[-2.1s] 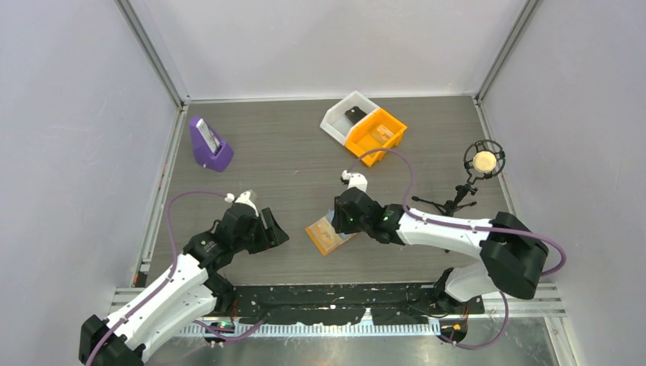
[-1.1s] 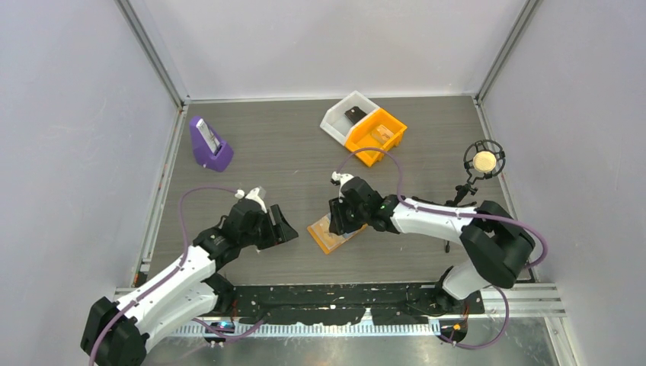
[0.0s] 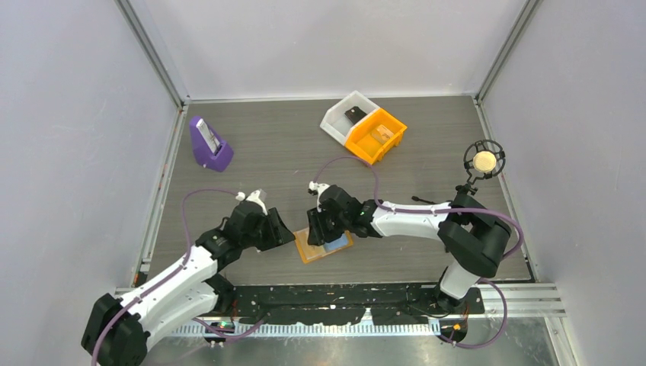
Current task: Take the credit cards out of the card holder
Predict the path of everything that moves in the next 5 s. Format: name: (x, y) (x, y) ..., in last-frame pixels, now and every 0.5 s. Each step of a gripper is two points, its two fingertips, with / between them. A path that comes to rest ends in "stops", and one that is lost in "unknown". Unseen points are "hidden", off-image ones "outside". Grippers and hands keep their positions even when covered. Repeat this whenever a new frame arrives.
gold printed credit card: (311, 246) (313, 245) (314, 244) (314, 243) (315, 242) (318, 241) (323, 238) (334, 234) stops
robot's left gripper: (283, 240)/(293, 236) (300, 237)/(300, 237) (301, 241)/(302, 241) (301, 241)/(302, 241) (303, 241)/(303, 241) (304, 241)/(304, 240) (304, 241)/(304, 240) (295, 246)/(300, 244) (292, 234)/(305, 231) (302, 239)/(313, 237) (321, 234)/(326, 233)
robot's right gripper: (309, 242)/(317, 238) (313, 237)/(319, 234) (315, 238)/(321, 236) (316, 237)/(323, 236) (318, 236)/(323, 236) (324, 236)/(324, 236) (331, 233)/(331, 233) (340, 228)/(340, 228) (341, 223)/(342, 222) (347, 237)/(356, 238) (340, 239)/(348, 240)

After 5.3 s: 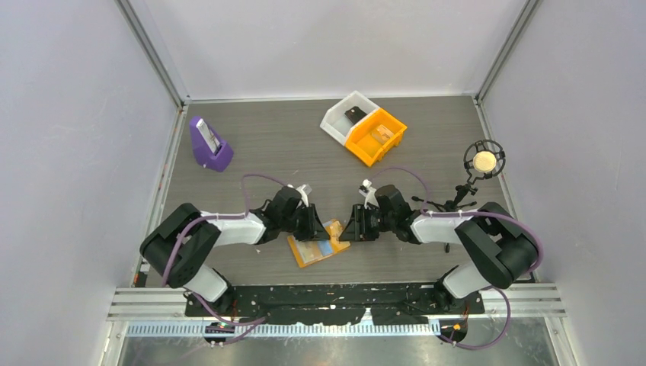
gold printed credit card: (337, 236) (343, 233) (343, 228) (335, 227) (336, 227) (338, 226) (339, 225) (337, 225) (336, 224) (335, 222) (338, 201)
robot's left gripper: (326, 237)/(329, 236) (328, 237)/(331, 236) (318, 233)/(328, 231) (315, 221)/(326, 221) (323, 227)/(323, 227) (326, 222)/(326, 222) (326, 224)/(326, 224) (324, 224)/(324, 224) (323, 223)/(323, 223) (322, 222)/(323, 222) (310, 221)/(325, 224)
robot's right gripper: (339, 239)/(346, 239) (348, 233)/(349, 233) (350, 224)/(351, 224) (344, 219)/(344, 219) (341, 218)/(342, 218) (343, 214)/(344, 213) (347, 213)/(348, 213) (348, 212)/(349, 211) (348, 213)/(350, 212) (349, 214)/(350, 214) (353, 197)/(353, 197)

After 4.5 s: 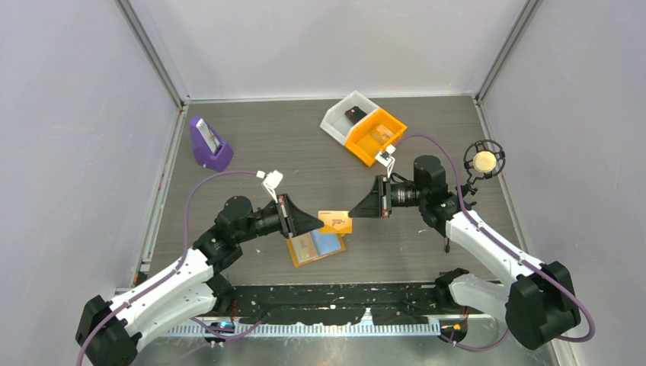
gold printed credit card: (335, 221) (338, 198) (370, 132) (374, 130) (378, 129) (381, 128) (381, 128) (382, 132) hidden (382, 132) (382, 132)
robot's left gripper: (322, 222)/(323, 222) (309, 220)/(325, 224) (278, 219)/(301, 229) (258, 222)/(283, 233) (254, 222)/(281, 232) (254, 222)/(281, 231) (254, 220)/(282, 229) (252, 219)/(281, 226) (252, 229)/(281, 230) (231, 230)/(261, 227) (212, 229)/(239, 222)
robot's right gripper: (350, 214)/(350, 214) (354, 192)/(354, 192) (374, 131)/(375, 131) (381, 120)/(382, 120) (389, 121)/(389, 121) (389, 123)/(389, 123) (391, 124)/(393, 125) (394, 120)/(399, 122) (367, 129)/(373, 130) (320, 220)/(335, 214) (297, 256)/(314, 243)

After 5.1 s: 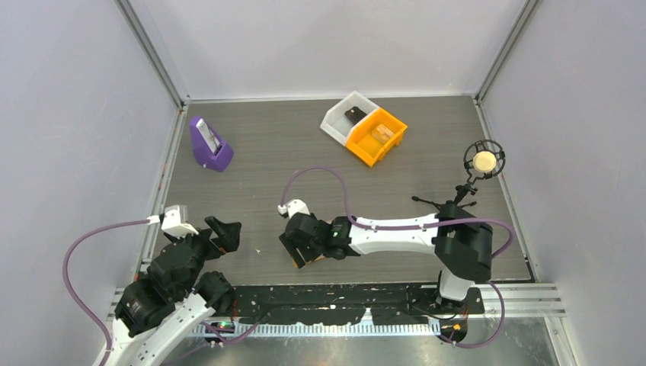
robot's left gripper: (211, 229)/(239, 222) (211, 229)/(240, 222) (212, 229)/(240, 222) (215, 230)/(243, 223) (216, 229)/(244, 223) (219, 229)/(247, 223) (228, 229)/(255, 223) (236, 236)/(263, 228) (239, 239)/(266, 230) (256, 241)/(277, 234) (274, 240)/(286, 237)
robot's right gripper: (295, 257)/(312, 244) (292, 258)/(309, 245) (296, 255)/(307, 247) (300, 251)/(302, 250) (297, 254)/(313, 243) (298, 253)/(316, 242) (300, 253)/(313, 244) (302, 250)/(311, 243) (302, 245)/(310, 241) stops

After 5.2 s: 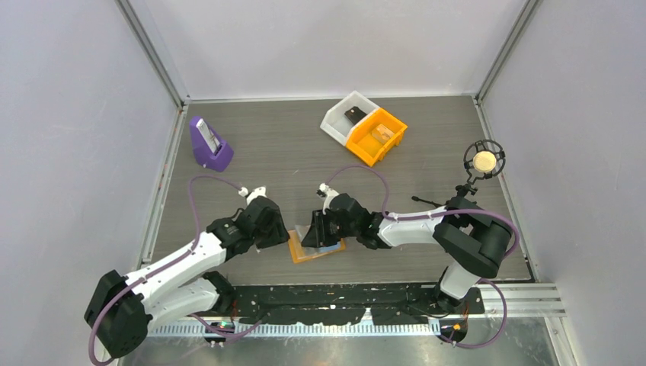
gold card with black stripe: (305, 244) (305, 244) (306, 244) (306, 244) (307, 244) (308, 243) (312, 242) (316, 241) (320, 238) stops
robot's left gripper: (276, 238)/(288, 235) (280, 234)/(291, 231) (287, 232)/(297, 230) (287, 233)/(297, 230) (288, 233)/(298, 231) (294, 231)/(303, 229) (299, 234)/(308, 232) (303, 233)/(313, 231) (291, 225)/(300, 223) (299, 230)/(308, 227) (304, 234)/(314, 231)
robot's right gripper: (303, 244)/(308, 243) (302, 244)/(308, 243) (304, 243)/(308, 242) (304, 243)/(309, 242) (304, 243)/(309, 242) (305, 242)/(315, 239) (314, 237)/(324, 235) (316, 238)/(328, 235) (331, 233)/(338, 231) (321, 232)/(325, 231) (326, 236)/(329, 235)

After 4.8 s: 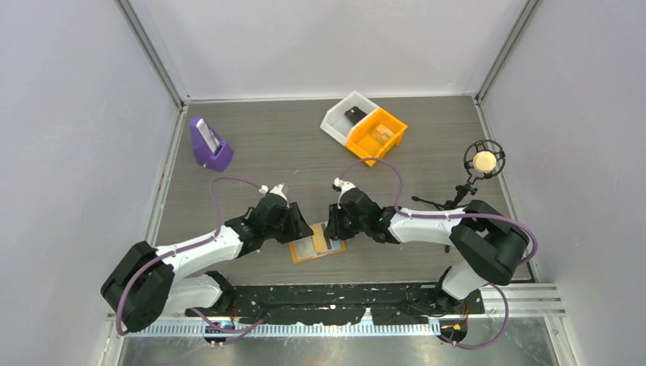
gold card with black stripe: (321, 239) (321, 239) (320, 239) (310, 238) (293, 227) (287, 225) (284, 227) (283, 227) (281, 227) (285, 224) (296, 220)
robot's left gripper: (303, 234)/(312, 231) (307, 234)/(317, 230) (312, 235)/(314, 234) (305, 233)/(305, 233) (286, 225)/(287, 224) (272, 223)/(272, 223) (275, 227)/(275, 227) (275, 227)/(275, 226) (274, 227)/(274, 226) (261, 231)/(268, 215) (257, 217)/(273, 215)
robot's right gripper: (325, 234)/(328, 234) (326, 235)/(329, 235) (326, 235)/(329, 235) (326, 235)/(329, 234) (326, 221)/(330, 218) (310, 235)/(314, 222) (291, 240)/(293, 228) (289, 243)/(291, 231) (292, 232)/(292, 232) (298, 222)/(298, 221) (308, 223)/(309, 222)

